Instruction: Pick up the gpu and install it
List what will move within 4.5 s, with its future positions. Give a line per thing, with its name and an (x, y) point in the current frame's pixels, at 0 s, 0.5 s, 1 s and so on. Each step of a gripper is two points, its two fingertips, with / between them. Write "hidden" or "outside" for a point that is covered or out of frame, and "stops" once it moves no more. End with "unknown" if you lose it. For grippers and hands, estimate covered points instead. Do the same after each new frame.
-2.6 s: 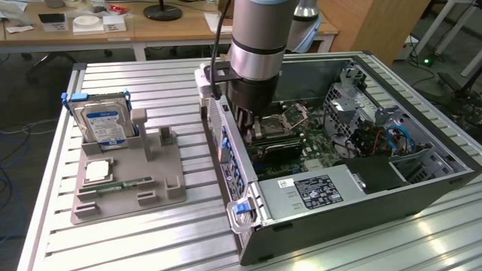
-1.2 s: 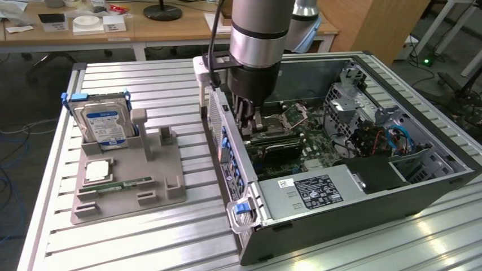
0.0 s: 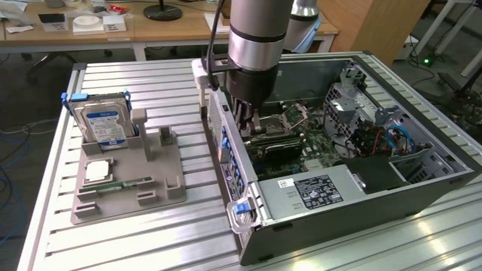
gripper: (241, 141)/(241, 141) (241, 140)/(241, 140) (244, 137)/(244, 137) (249, 136)/(249, 136) (254, 136)/(254, 136) (258, 135)/(258, 135) (266, 134)/(266, 134) (272, 134)/(272, 134) (276, 133)/(276, 134) (276, 133)/(277, 133)

